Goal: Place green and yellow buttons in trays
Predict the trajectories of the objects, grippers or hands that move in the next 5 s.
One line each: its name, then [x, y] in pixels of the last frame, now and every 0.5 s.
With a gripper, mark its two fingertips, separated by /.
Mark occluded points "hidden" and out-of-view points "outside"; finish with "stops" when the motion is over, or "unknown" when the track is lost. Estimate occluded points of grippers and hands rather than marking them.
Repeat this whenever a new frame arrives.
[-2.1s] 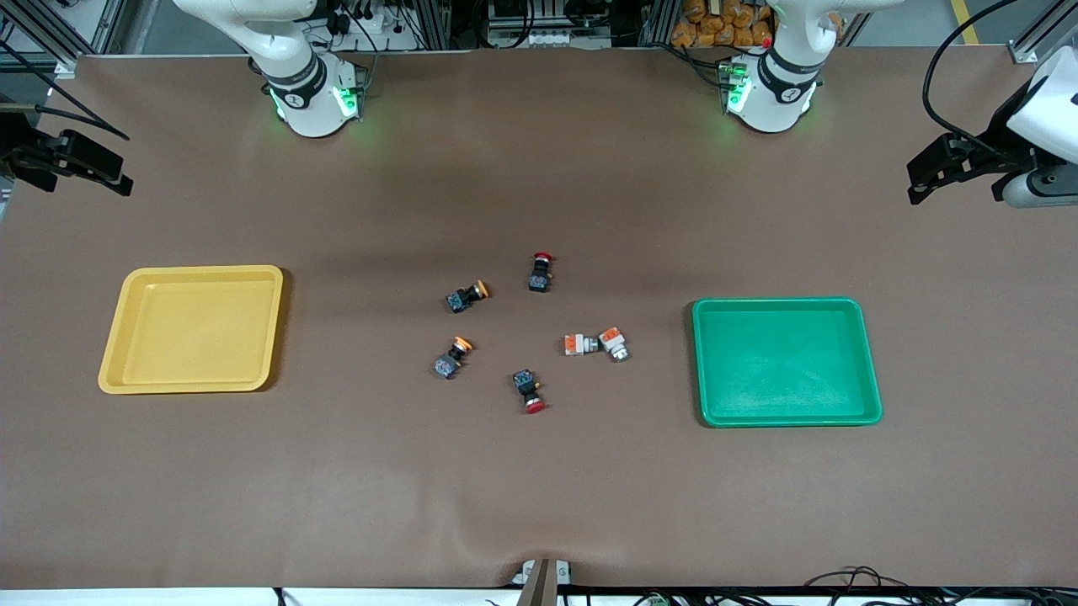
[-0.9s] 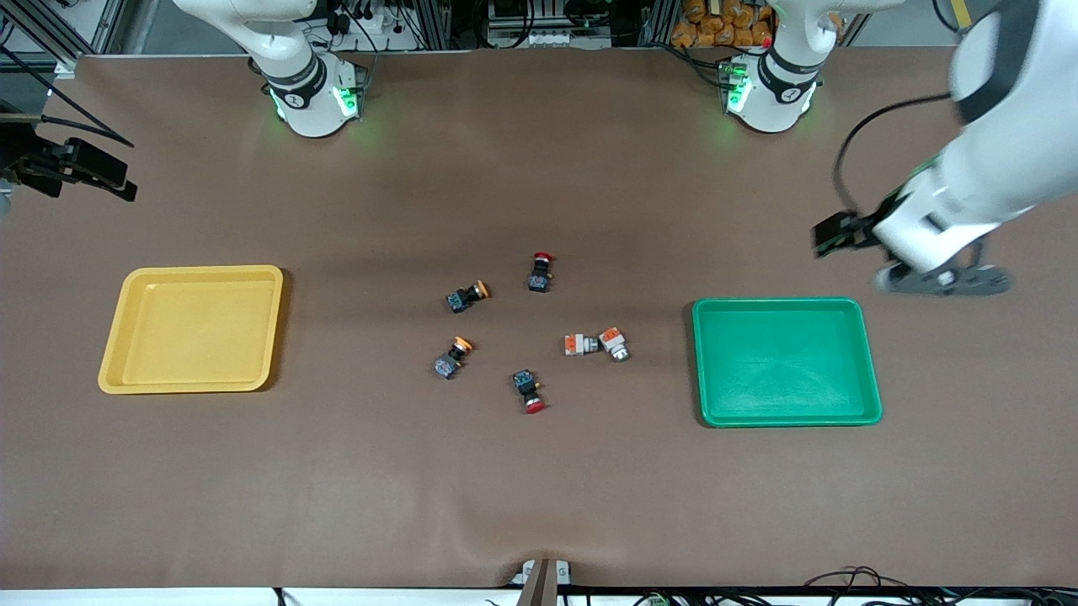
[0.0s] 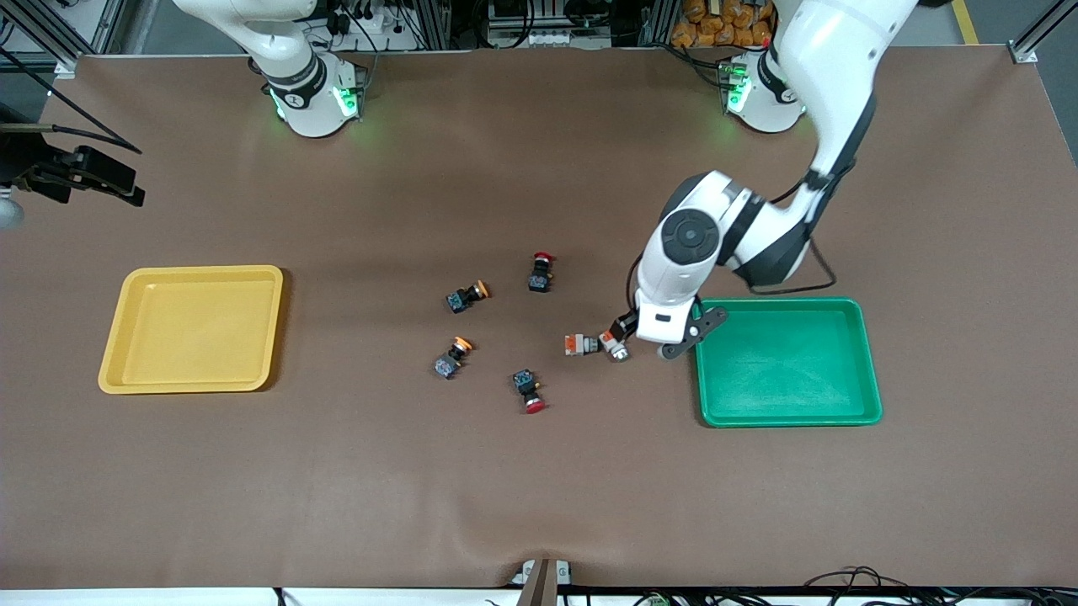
white and orange button: [615, 343] [615, 343] hidden hidden hidden [658, 362] [731, 369] hidden hidden hidden hidden
yellow-capped black button: [451, 357] [451, 357] [451, 357] [451, 357] [451, 357] [451, 357] [451, 357] [451, 357] [451, 357] [447, 357] [414, 355]
robot's left gripper: [629, 332]/[666, 305] [605, 346]/[635, 316] [604, 352]/[633, 321] [606, 350]/[631, 323] [612, 346]/[625, 332] [661, 367]/[674, 353] [747, 369]/[762, 355] [816, 366]/[832, 354] [819, 369]/[845, 352] [784, 376]/[824, 351] [673, 360]/[706, 326]
robot's right gripper: [72, 197]/[140, 199] [112, 238]/[175, 240] [134, 252]/[196, 252] [133, 255]/[190, 257] [170, 303]/[221, 314] [289, 338]/[333, 361] [364, 356]/[400, 385] [396, 349]/[430, 380] [427, 362]/[457, 391] [434, 356]/[462, 383] [435, 362]/[448, 375]

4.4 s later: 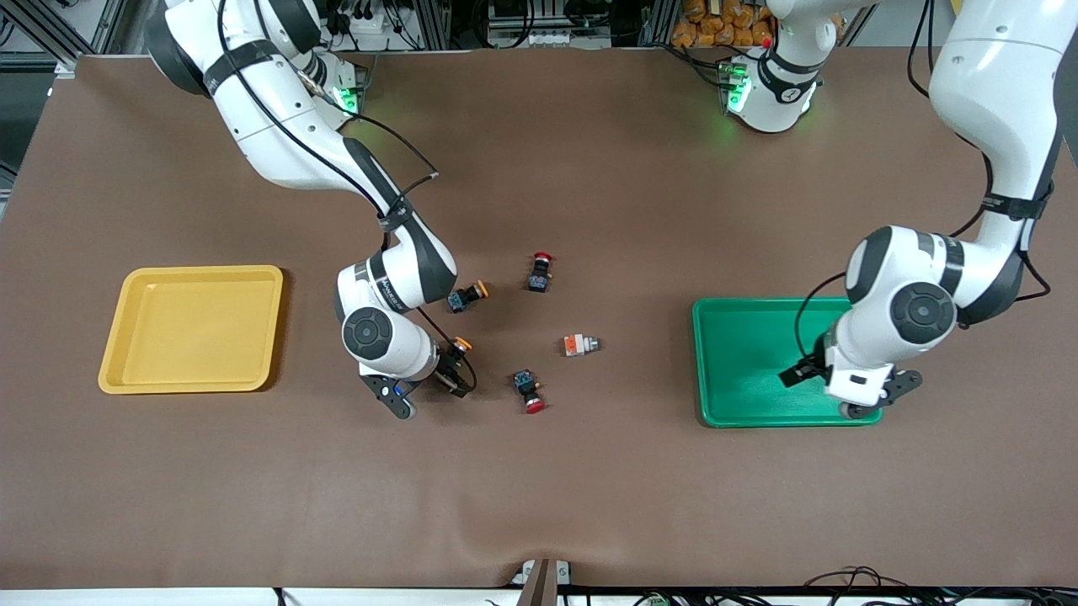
white and orange button: [583, 343] [583, 343] [583, 343] [583, 343] [583, 343] [583, 343] [587, 350] [593, 360] [669, 361] [729, 362] [737, 363]
yellow-capped black button: [451, 357] [418, 355] [385, 354] [327, 343] [252, 326] [176, 309] [171, 307] [189, 310] stops
robot's left gripper: [793, 376]/[834, 352] [693, 363]/[727, 331] [606, 350]/[630, 311] [577, 345]/[590, 304] [572, 358]/[578, 316] [577, 363]/[575, 321] [581, 361]/[577, 325] [591, 370]/[590, 352] [659, 375]/[662, 354] [746, 368]/[754, 349] [765, 366]/[774, 348]
robot's right gripper: [434, 357]/[463, 385] [438, 361]/[451, 374] [392, 365]/[407, 377] [315, 343]/[333, 350] [227, 341]/[246, 341] [179, 320]/[194, 314] [165, 318]/[178, 307] [166, 327]/[192, 305] [206, 320]/[233, 307] [250, 302]/[286, 303] [308, 289]/[350, 304]

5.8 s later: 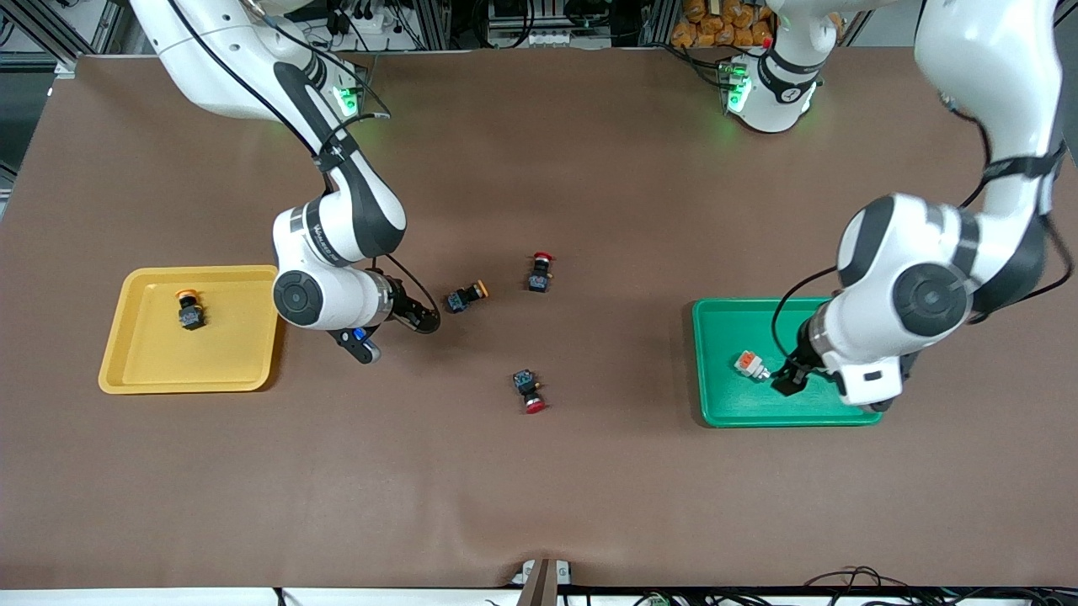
yellow-capped black button: [467, 296] [467, 296] [467, 296] [466, 296] [463, 296] [418, 301] [331, 310] [251, 319] [234, 332] stops
robot's left gripper: [781, 376]/[806, 331] [831, 339]/[880, 303] [909, 262]/[978, 246] [941, 231]/[1014, 214] [948, 240]/[1023, 226] [949, 239]/[1026, 228] [940, 236]/[1018, 226] [907, 206]/[979, 200] [896, 203]/[967, 198] stops
robot's right gripper: [400, 284]/[434, 313] [434, 280]/[463, 310] [444, 277]/[472, 307] [449, 279]/[475, 308] [460, 281]/[476, 300] [434, 280]/[448, 290] [329, 295]/[343, 299] [244, 311]/[258, 309] [216, 327]/[235, 321] [207, 341]/[243, 324] [169, 354]/[212, 332]

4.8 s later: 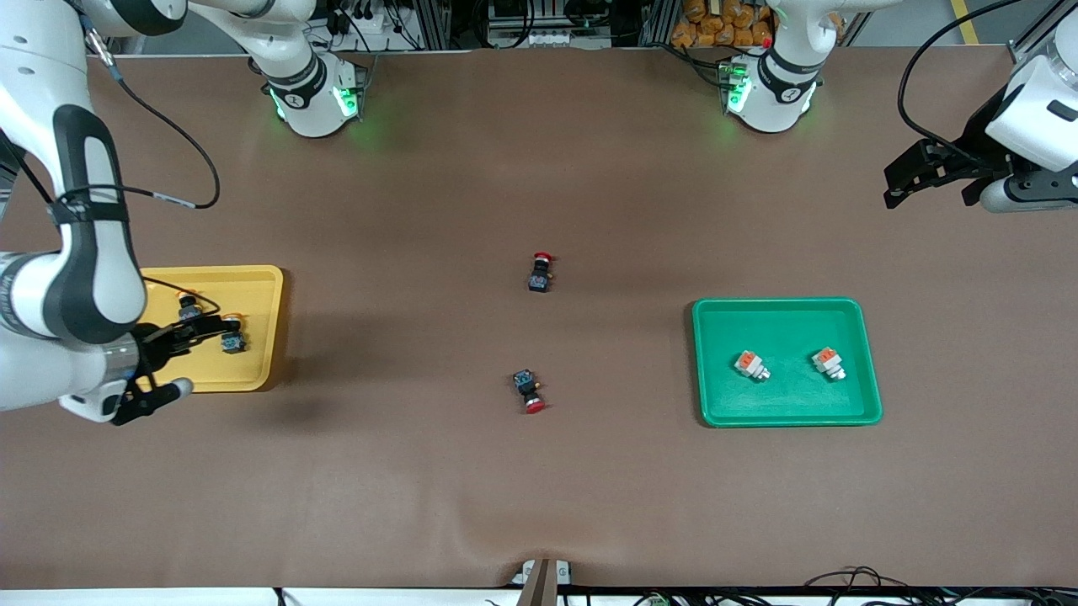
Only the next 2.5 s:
robot's right gripper: [189, 347]/[229, 327] [147, 348]/[195, 327] [124, 301]/[183, 291] [87, 223]/[156, 222] [89, 210]/[156, 213] [98, 205]/[163, 208]

